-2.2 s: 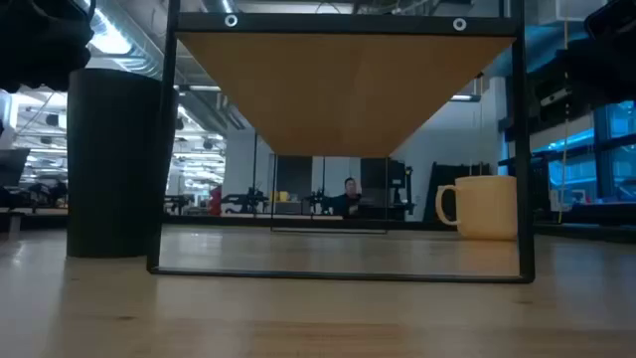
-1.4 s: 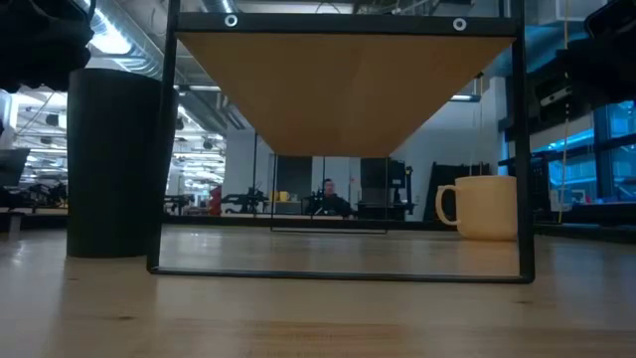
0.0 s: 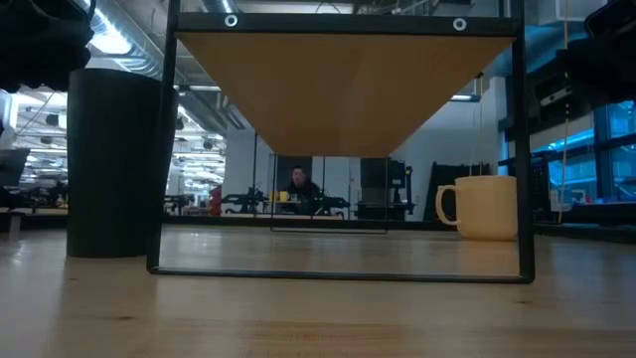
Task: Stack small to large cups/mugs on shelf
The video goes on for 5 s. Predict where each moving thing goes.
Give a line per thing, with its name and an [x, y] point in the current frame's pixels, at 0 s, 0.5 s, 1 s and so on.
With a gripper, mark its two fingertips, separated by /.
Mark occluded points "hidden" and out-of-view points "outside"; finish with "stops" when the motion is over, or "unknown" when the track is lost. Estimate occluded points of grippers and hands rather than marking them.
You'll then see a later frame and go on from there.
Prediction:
robot's left gripper: [85, 31]/[85, 31] [85, 32]/[85, 32] [85, 32]/[85, 32] [85, 31]/[85, 31] [85, 31]/[85, 31] [102, 31]/[102, 31] outside outside outside stops
robot's right gripper: [540, 26]/[532, 32] [540, 26]/[532, 32] [540, 26]/[532, 32] [540, 26]/[532, 32] [539, 26]/[532, 32] [540, 26]/[532, 32] [538, 27]/[531, 33] outside outside outside outside

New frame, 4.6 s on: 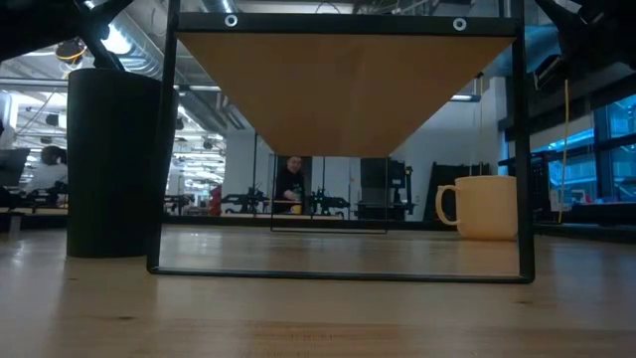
robot's left gripper: outside outside outside outside outside [149, 16]/[149, 16] [139, 30]/[139, 30] [119, 49]/[119, 49] [119, 53]/[119, 53] [118, 57]/[118, 57] [122, 60]/[122, 60]
robot's right gripper: outside outside outside outside outside outside outside outside [460, 33]/[462, 34] [462, 122]/[466, 124] [442, 134]/[460, 141]

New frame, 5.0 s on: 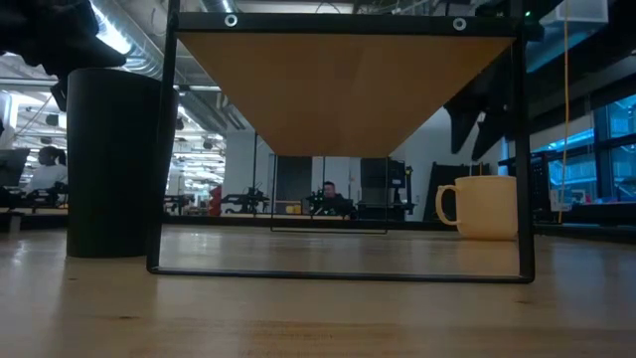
pale yellow mug: [481, 208] [481, 208] [482, 208] [484, 208] [485, 181] hidden hidden hidden hidden hidden hidden
robot's left gripper: [122, 60]/[122, 60] [122, 65]/[122, 65] [121, 76]/[121, 76] [123, 77]/[123, 77] [124, 77]/[124, 77] [124, 77]/[124, 77] [119, 91]/[119, 91] [118, 91]/[118, 91] [109, 98]/[109, 98] stops
robot's right gripper: [442, 134]/[460, 141] [480, 155]/[488, 154] [489, 168]/[498, 167] [485, 177]/[490, 177] [485, 163]/[485, 163] [442, 64]/[442, 64] [366, 50]/[367, 51] [350, 76]/[351, 76] [354, 89]/[356, 89] [350, 87]/[357, 89] outside/[383, 3]

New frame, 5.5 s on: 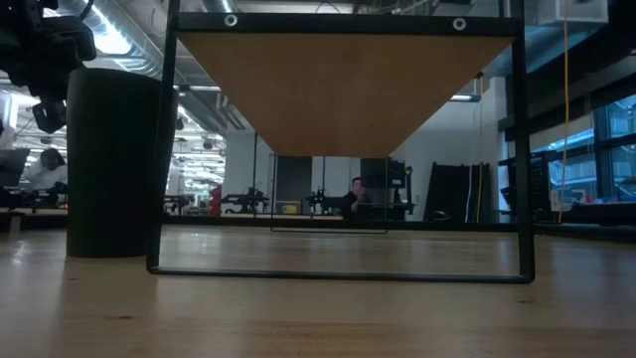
glossy orange mug: hidden hidden hidden hidden hidden hidden hidden [616, 125] [598, 80] [524, 30] [436, 13]
robot's left gripper: [111, 95]/[111, 95] [110, 94]/[110, 94] [109, 94]/[109, 94] [109, 94]/[109, 94] [108, 94]/[108, 94] [108, 94]/[108, 94] [110, 94]/[110, 94] [110, 94]/[110, 94] [110, 94]/[110, 94] [109, 100]/[109, 100] [108, 110]/[108, 110]

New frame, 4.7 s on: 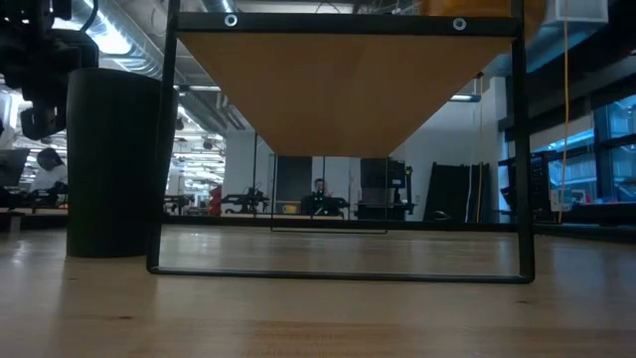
glossy orange mug: [482, 17] [406, 11] [362, 9] [353, 9] [353, 9] [353, 9] hidden hidden hidden hidden hidden
robot's right gripper: outside outside [353, 10]/[353, 11] [346, 18]/[346, 19] [333, 39]/[333, 41] [332, 45]/[332, 48] [332, 42]/[332, 45] [328, 23]/[329, 36] [328, 29]/[329, 41] [328, 36]/[328, 36] [335, 34]/[335, 35]

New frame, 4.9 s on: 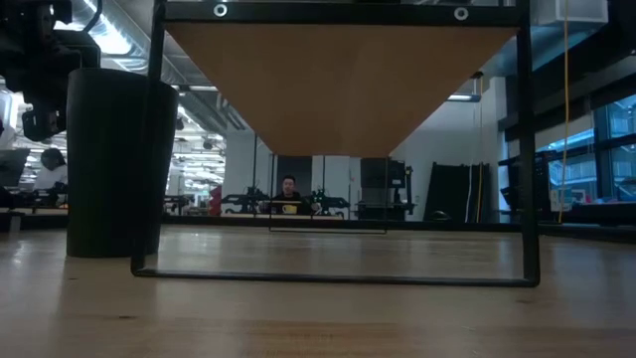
wooden shelf with black metal frame: [337, 127] [350, 125] stops
robot's left gripper: [109, 110]/[109, 110] [109, 110]/[109, 110] [109, 110]/[109, 110] [107, 115]/[107, 115] [107, 113]/[107, 113] [107, 114]/[107, 114] [107, 114]/[107, 114] [107, 114]/[107, 114] [122, 83]/[121, 83] [116, 41]/[116, 41] [95, 14]/outside
robot's right gripper: [334, 36]/[334, 36] [334, 34]/[334, 35] [335, 38]/[335, 38] [334, 32]/[334, 32] [339, 25]/[339, 26] [339, 26]/[340, 28] [340, 24]/[340, 31] [339, 30]/[340, 41] outside outside outside

